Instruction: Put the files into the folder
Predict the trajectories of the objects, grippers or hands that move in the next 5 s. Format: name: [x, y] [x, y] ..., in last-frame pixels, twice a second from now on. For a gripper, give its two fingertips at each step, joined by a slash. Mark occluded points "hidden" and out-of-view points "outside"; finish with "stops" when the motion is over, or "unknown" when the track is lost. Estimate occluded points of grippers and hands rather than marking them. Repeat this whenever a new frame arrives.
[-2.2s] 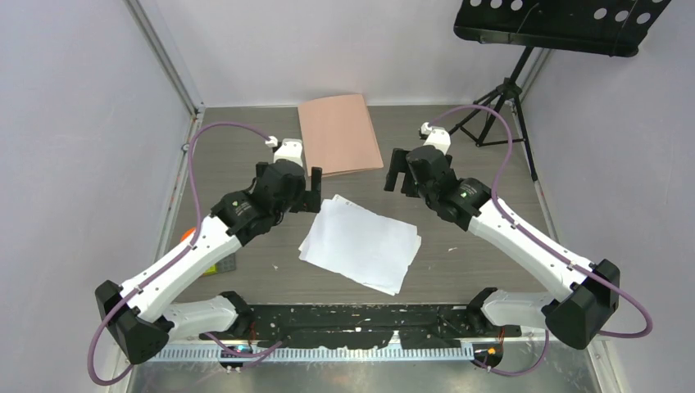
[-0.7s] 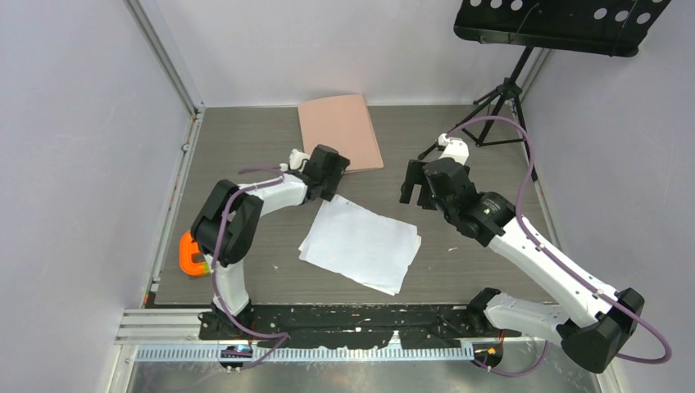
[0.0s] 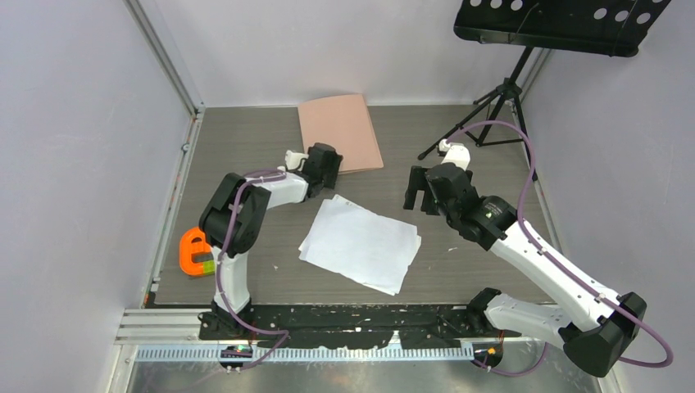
salmon-pink folder: [340, 135] [340, 135] [340, 134] [338, 133] [337, 135] [336, 147] [337, 162] stops
stack of white paper sheets: [359, 243] [359, 243] [359, 243] [359, 243] [359, 243] [359, 243] [359, 243] [359, 243] [359, 243] [366, 244] [390, 238]
robot's left gripper: [335, 173]/[339, 157] [335, 171]/[338, 155] [335, 174]/[338, 157] [329, 169]/[331, 154] [328, 161]/[328, 160] [326, 166]/[326, 166] [324, 180]/[324, 180] [326, 184]/[326, 183] [315, 207]/[320, 188] [302, 233]/[323, 220] [349, 239]/[372, 234]
robot's right gripper: [408, 194]/[442, 197] [408, 196]/[442, 198] [407, 197]/[441, 200] [408, 199]/[441, 201] [407, 199]/[441, 201] [395, 185]/[426, 190] [371, 163]/[398, 172] [357, 170]/[381, 182] [362, 177]/[388, 187] [372, 185]/[399, 192] [390, 172]/[418, 180]

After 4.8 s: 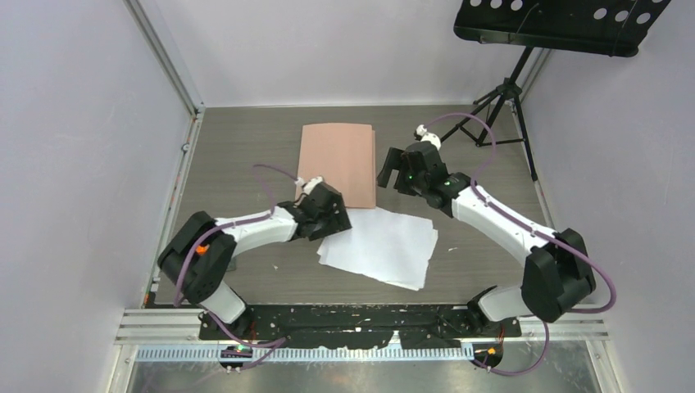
salmon-pink folder: [337, 166] [337, 166] [337, 166] [337, 165] [337, 164] [337, 164] [337, 167] [338, 174] [341, 181] [354, 192] [355, 211]
stack of white paper sheets: [379, 245] [416, 223] stops
robot's left gripper: [327, 234]/[350, 226] [375, 244]/[400, 242] [324, 225]/[340, 209] [328, 211]/[334, 195] [330, 203]/[333, 190] [332, 194]/[332, 192] [332, 193]/[332, 193] [333, 195]/[333, 194] [335, 211]/[334, 209] [302, 219]/[311, 206] [276, 203]/[289, 193]
robot's right gripper: [380, 177]/[409, 184] [405, 176]/[434, 185] [392, 182]/[419, 189] [389, 183]/[416, 190] [387, 186]/[415, 193] [385, 187]/[411, 194] [369, 179]/[393, 187] [355, 168]/[376, 179] [356, 173]/[359, 176] [356, 177]/[357, 178] [330, 193]/[344, 194]

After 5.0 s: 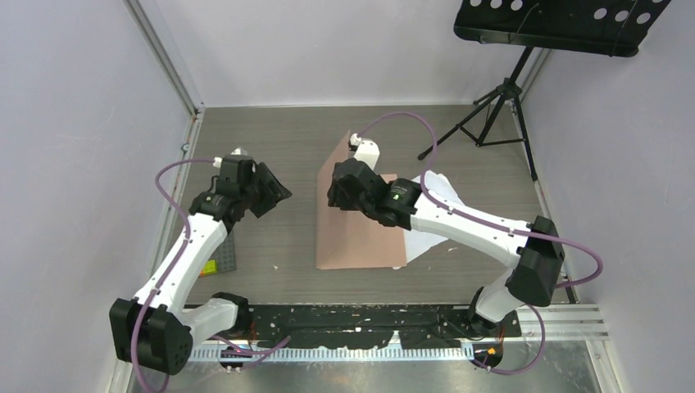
robot's left gripper: [276, 204]/[289, 193] [284, 207]/[297, 198] [286, 198]/[304, 187] [283, 194]/[302, 185] [267, 198]/[288, 193] [262, 198]/[284, 195] [262, 203]/[284, 202] [278, 214]/[296, 216] [285, 210]/[303, 215] [286, 210]/[299, 213] [288, 205]/[300, 208]
robot's right gripper: [330, 193]/[344, 194] [315, 189]/[338, 189] [300, 187]/[332, 185] [291, 183]/[324, 181] [282, 185]/[313, 183] [278, 188]/[308, 185] [277, 191]/[306, 188] [278, 185]/[305, 187] [276, 186]/[302, 188] [279, 181]/[306, 184] [304, 169]/[330, 175]

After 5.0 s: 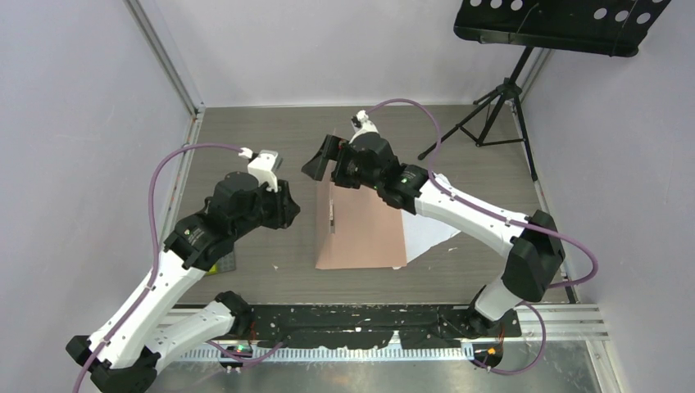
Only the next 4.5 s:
salmon-pink folder: [355, 213] [354, 213] [353, 213] [352, 213] [348, 212] [340, 213] [333, 215] [324, 217] [319, 221] [318, 223]
robot's left gripper: [289, 205]/[299, 207] [293, 210]/[318, 219] [297, 204]/[322, 214] [301, 206]/[317, 212] [291, 208]/[302, 211] [264, 211]/[284, 213] [250, 212]/[279, 214] [240, 206]/[276, 206] [258, 198]/[294, 200] [268, 194]/[303, 196]
robot's right gripper: [303, 170]/[329, 176] [293, 170]/[320, 176] [291, 170]/[318, 176] [289, 172]/[316, 177] [318, 171]/[346, 177] [334, 190]/[362, 193] [329, 192]/[347, 191] [334, 199]/[355, 198] [343, 183]/[373, 182] [357, 174]/[387, 175]

